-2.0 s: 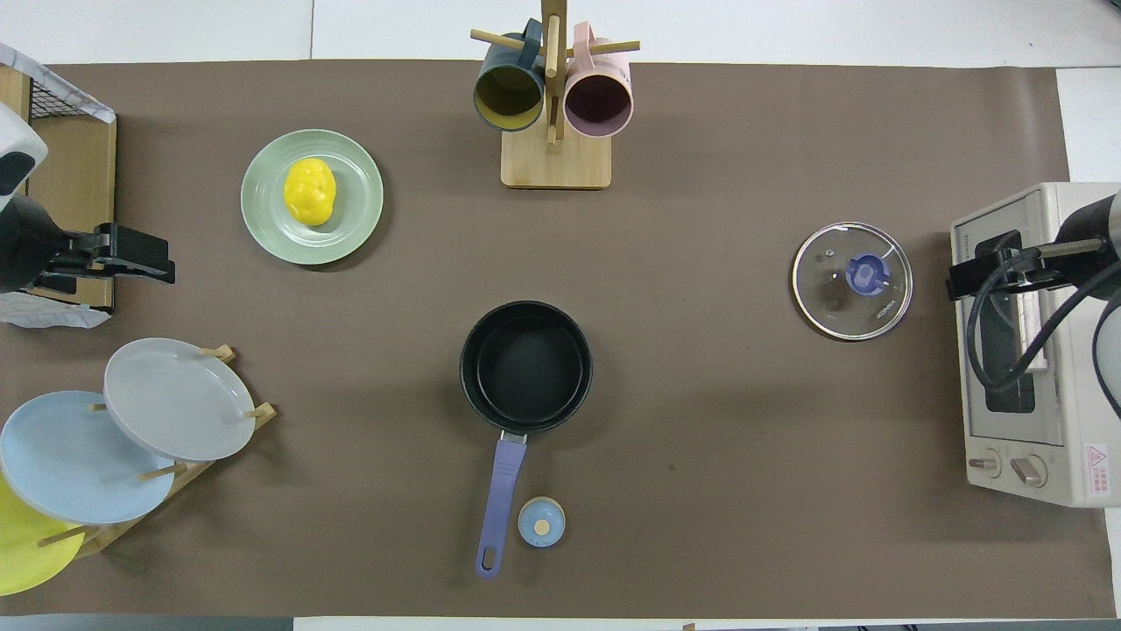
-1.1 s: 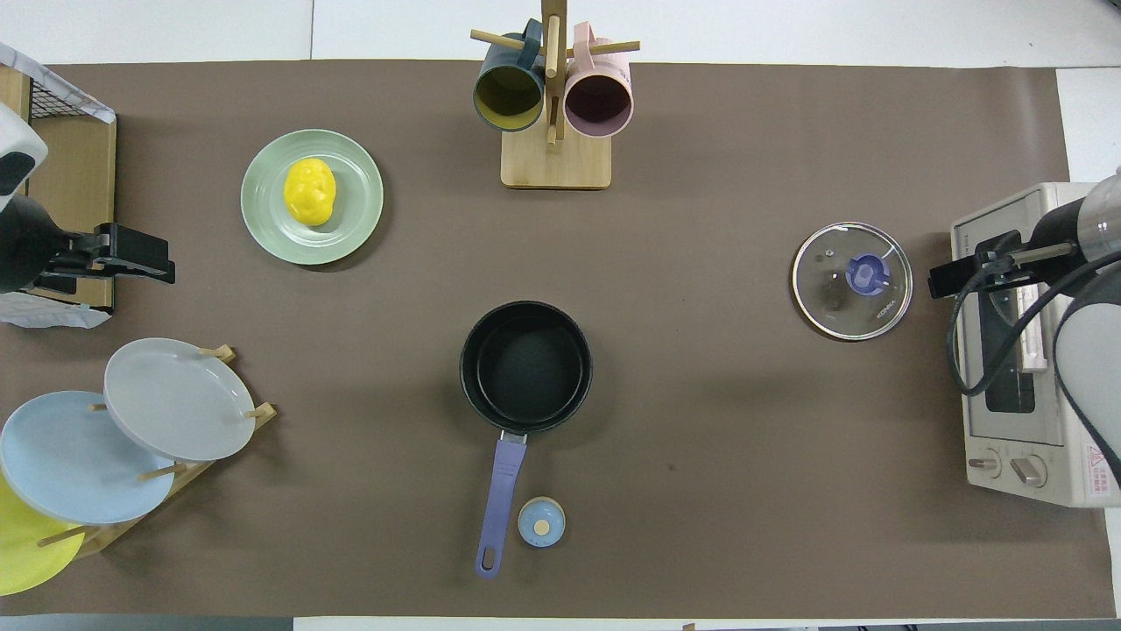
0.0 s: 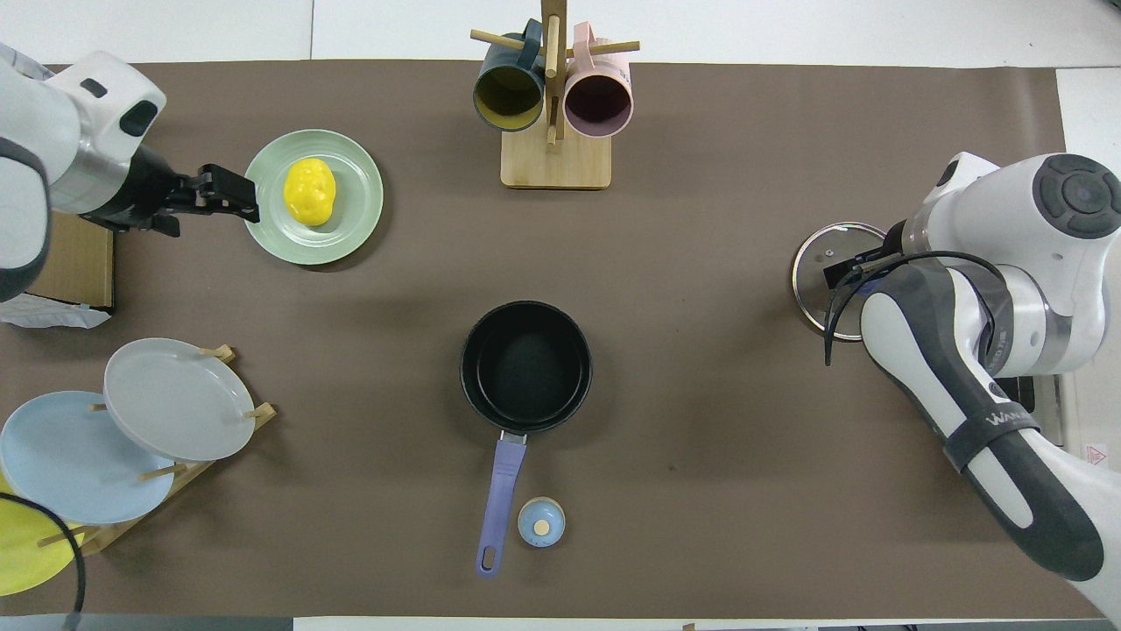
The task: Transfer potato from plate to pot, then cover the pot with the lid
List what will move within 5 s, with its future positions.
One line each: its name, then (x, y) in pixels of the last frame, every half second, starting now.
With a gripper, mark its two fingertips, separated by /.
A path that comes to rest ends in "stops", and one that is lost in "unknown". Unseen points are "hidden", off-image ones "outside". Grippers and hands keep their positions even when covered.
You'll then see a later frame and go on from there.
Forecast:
yellow potato: (310, 191) (310, 191) (310, 191) (310, 191) (309, 191) (334, 203) (425, 280) (520, 375) (534, 390) stops
glass lid with blue knob: (851, 280) (851, 280) (851, 280) (854, 277) (864, 264) (864, 258) (862, 263) stops
robot's left gripper: (250, 211)/(176, 225) (321, 170)/(260, 188) (329, 167)/(267, 182) (327, 168)/(267, 181) (327, 179)/(285, 188) (334, 172)/(291, 186) (476, 271)/(426, 289) (552, 364)/(507, 372) (558, 376)/(515, 382) (559, 378)/(514, 381) (542, 352)/(476, 359)
robot's right gripper: (896, 254)/(833, 274) (893, 262)/(833, 280) (885, 268)/(838, 284) (882, 270)/(841, 283) (906, 242)/(860, 258) stops

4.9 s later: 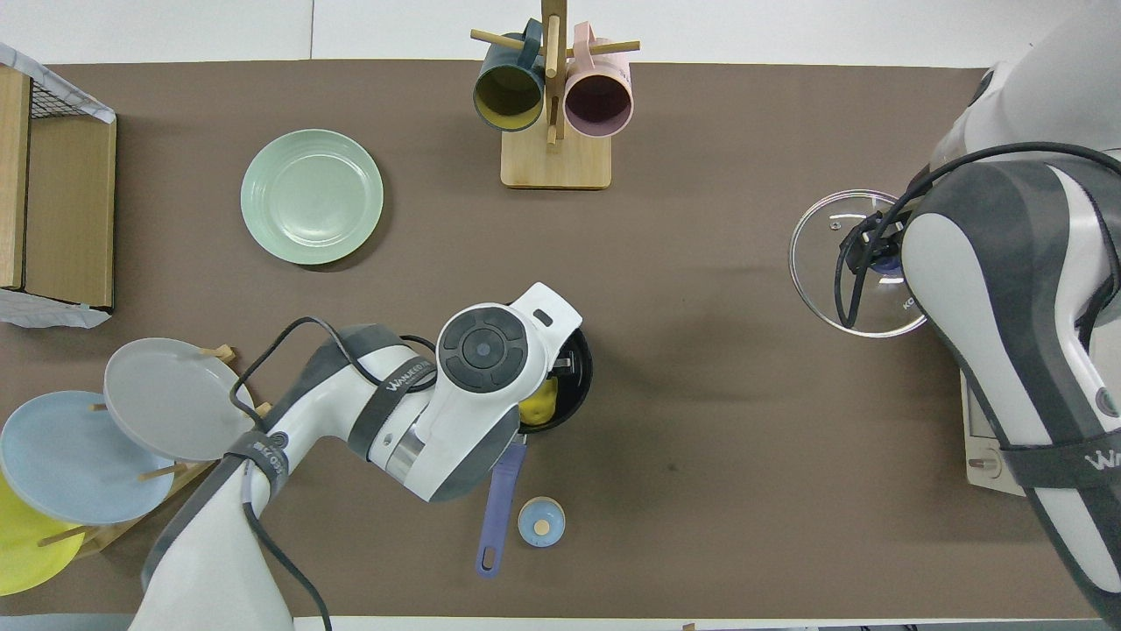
glass lid with blue knob: (862, 263) (839, 267) (662, 289) (548, 319) hidden hidden (527, 356) (526, 357) stops
robot's left gripper: (555, 364)/(491, 369) (399, 265)/(318, 285) (147, 238)/(60, 250) (125, 266)/(33, 275) (107, 274)/(7, 280) stops
robot's right gripper: (907, 244)/(854, 260) (883, 247)/(830, 264) (698, 277)/(643, 290) (564, 317)/(511, 330) (541, 340)/(493, 354) (549, 349)/(502, 362) (551, 356)/(504, 369) (544, 362)/(497, 376) (545, 357)/(499, 373) (546, 357)/(498, 373) (572, 330)/(502, 350)

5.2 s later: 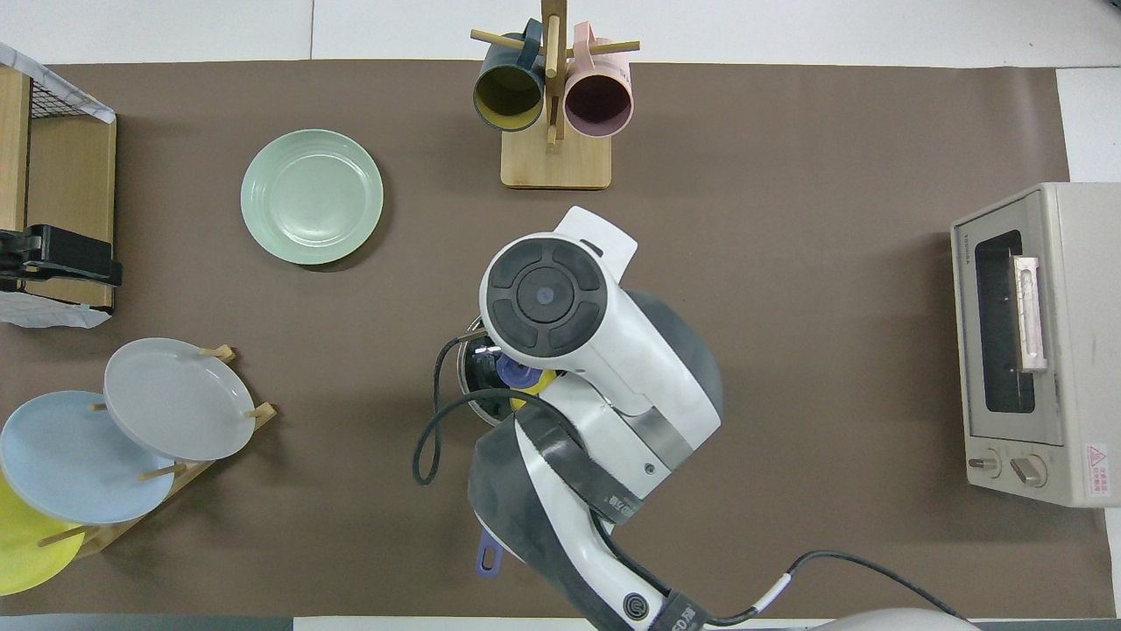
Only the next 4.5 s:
robot's right gripper: (591, 309)/(517, 327) (796, 264)/(705, 277) (959, 287)/(859, 289) (1022, 281)/(923, 283) (1062, 286)/(963, 286) (1063, 286)/(963, 287) (1085, 291)/(988, 285) stops

